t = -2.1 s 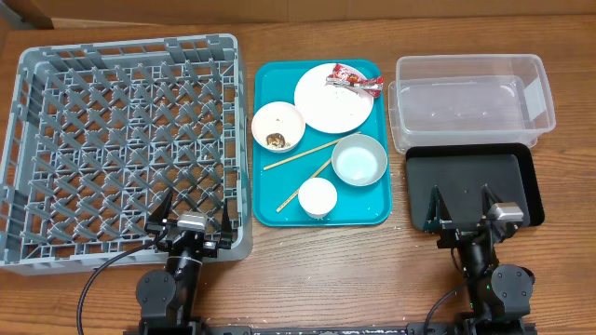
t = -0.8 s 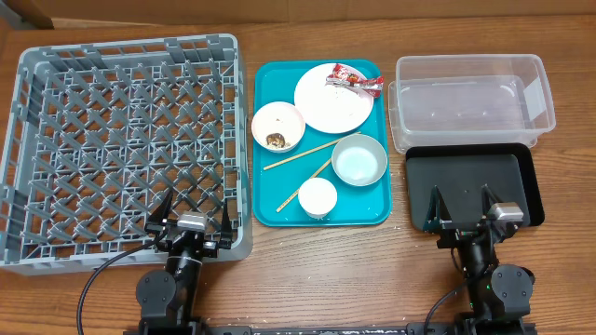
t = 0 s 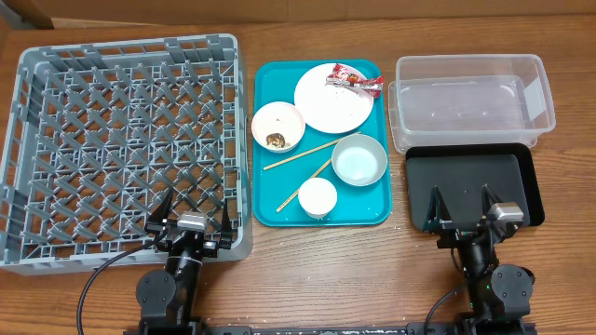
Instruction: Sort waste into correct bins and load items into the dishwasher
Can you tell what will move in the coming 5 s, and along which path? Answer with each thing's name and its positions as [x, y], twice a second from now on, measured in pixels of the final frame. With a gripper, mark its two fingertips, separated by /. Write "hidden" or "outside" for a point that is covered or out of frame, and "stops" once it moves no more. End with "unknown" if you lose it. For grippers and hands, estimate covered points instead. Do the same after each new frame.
robot's left gripper: [173, 193]/[224, 200] [173, 193]/[224, 200] [169, 190]/[221, 197] [157, 152]/[215, 164] [162, 108]/[219, 124] [169, 76]/[222, 87] [169, 79]/[220, 87] [175, 92]/[223, 98] stops
robot's right gripper: [435, 188]/[483, 187] [431, 189]/[478, 185] [429, 191]/[478, 179] [441, 180]/[497, 164] [432, 141]/[487, 125] [415, 65]/[465, 62] [331, 27]/[372, 34] [318, 63]/[361, 71] [332, 97]/[356, 98] [345, 106]/[345, 106] [358, 58]/[358, 58]

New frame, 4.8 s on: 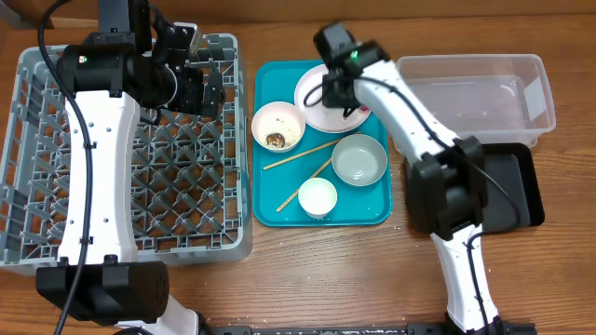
crumpled white napkin: hidden [408, 35] [426, 100] [430, 114] stops
red snack wrapper: [348, 90] [348, 90] [348, 90] [348, 90] [348, 90] [347, 90] [346, 90] [391, 13] [429, 77] [444, 102] [443, 102]
robot's right gripper: [347, 99]/[347, 99] [421, 36]/[421, 36] [416, 79]/[455, 94] [325, 79]/[365, 71] [340, 103]/[371, 96] [344, 105]/[363, 101] [353, 109]/[353, 109] [403, 51]/[403, 51] [448, 106]/[452, 107] [431, 72]/[463, 87] [337, 112]/[371, 116]

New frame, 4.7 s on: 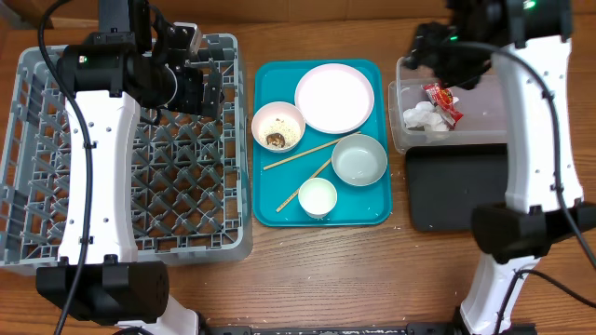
small pink bowl: [278, 127] [278, 127] [278, 127] [279, 127] [281, 129] [284, 132] [289, 137] [294, 143] [312, 133] [333, 120] [367, 113]
wooden chopstick: [311, 151] [311, 151] [311, 151] [311, 151] [311, 151] [312, 153] [316, 159] [320, 164] stops
brown food scrap: [276, 140] [276, 140] [276, 140] hidden hidden hidden hidden [292, 158] [309, 147] [330, 133] [364, 126]
white rice: [278, 133] [278, 133] [278, 133] hidden hidden hidden hidden [295, 152] [312, 141] [333, 127] [349, 115]
robot's right gripper: [399, 67]/[433, 78] [338, 138]/[370, 141] [316, 137]/[343, 139] [285, 115]/[307, 120] [278, 131]/[299, 134] [284, 151]/[305, 153] [278, 131]/[301, 132] [260, 139]/[279, 138] [275, 146]/[277, 146] [283, 132]/[283, 132] [348, 98]/[348, 98]

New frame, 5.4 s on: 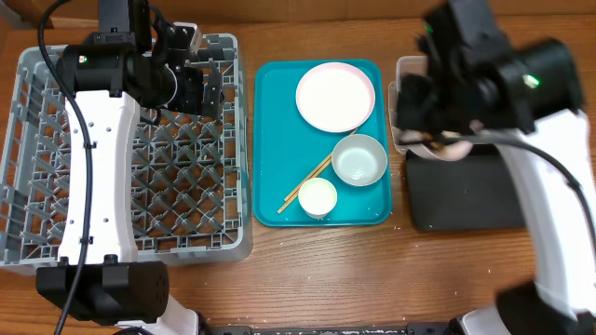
small pink bowl: [441, 130] [455, 166] [449, 177] [449, 172] [463, 169] [466, 167] [442, 156] [369, 114] [312, 141] [289, 148] [279, 147]
brown food scrap: [436, 144] [453, 181] hidden hidden hidden [452, 191] [452, 191] [452, 191] hidden hidden hidden
robot's right gripper: [412, 120]/[413, 121] [432, 157]/[432, 157] [442, 168]/[442, 169] [444, 160]/[444, 160] [478, 155]/[478, 156] [479, 152]/[479, 152] [440, 146]/[440, 146] [340, 109]/[340, 109] [284, 146]/[285, 146] [268, 152]/[270, 152] [260, 136]/[281, 128]

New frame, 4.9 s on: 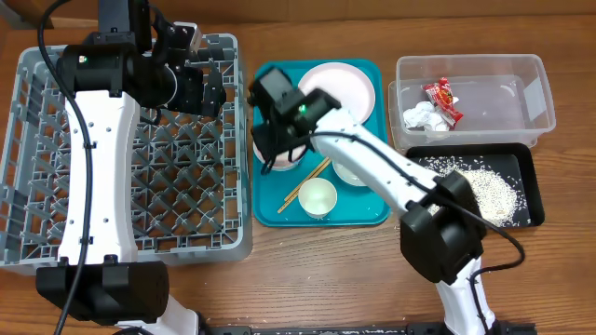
white cup: [318, 198] [318, 198] [318, 198] [317, 194] [321, 152] [314, 115] [305, 92] [301, 92] [295, 88] [244, 122] [192, 155]
robot's left gripper: [176, 92]/[224, 98] [176, 85]/[224, 92] [193, 84]/[237, 89] [202, 87]/[245, 91] [227, 96]/[263, 96] [278, 93]/[283, 82] [314, 99]/[313, 87] [313, 100]/[313, 91] [305, 95]/[305, 87] [216, 102]/[238, 97] [156, 146]/[191, 138]
robot's right gripper: [261, 147]/[277, 140] [334, 133]/[361, 135] [332, 185]/[346, 186] [336, 193]/[336, 193] [345, 149]/[345, 149] [340, 101]/[340, 101] [328, 98]/[328, 98] [321, 99]/[321, 99] [316, 95]/[331, 103] [349, 117]/[380, 131] [361, 126]/[398, 139]

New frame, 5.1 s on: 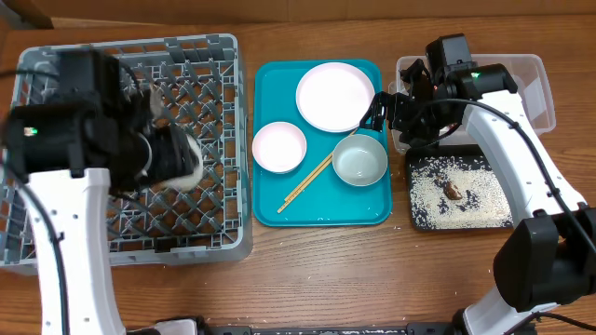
white cup: [179, 164] [194, 188] [208, 206] [212, 216] [211, 214] [212, 214] [215, 220] [218, 226] stops
robot's left gripper: [161, 177]/[195, 167] [188, 218]/[220, 210] [194, 218]/[223, 209] [189, 221]/[231, 209] [192, 215]/[223, 206] [190, 225]/[220, 215] [187, 229]/[228, 216] [184, 205]/[230, 190] [214, 120]/[258, 110] [269, 124]/[308, 122] [272, 98]/[305, 116]
robot's right gripper: [362, 126]/[400, 138] [364, 125]/[402, 137] [364, 125]/[402, 137] [364, 125]/[402, 137] [364, 125]/[402, 137] [364, 127]/[403, 139] [364, 128]/[403, 140] [364, 128]/[403, 140] [372, 111]/[408, 123] [382, 115]/[421, 129] [382, 114]/[422, 128]

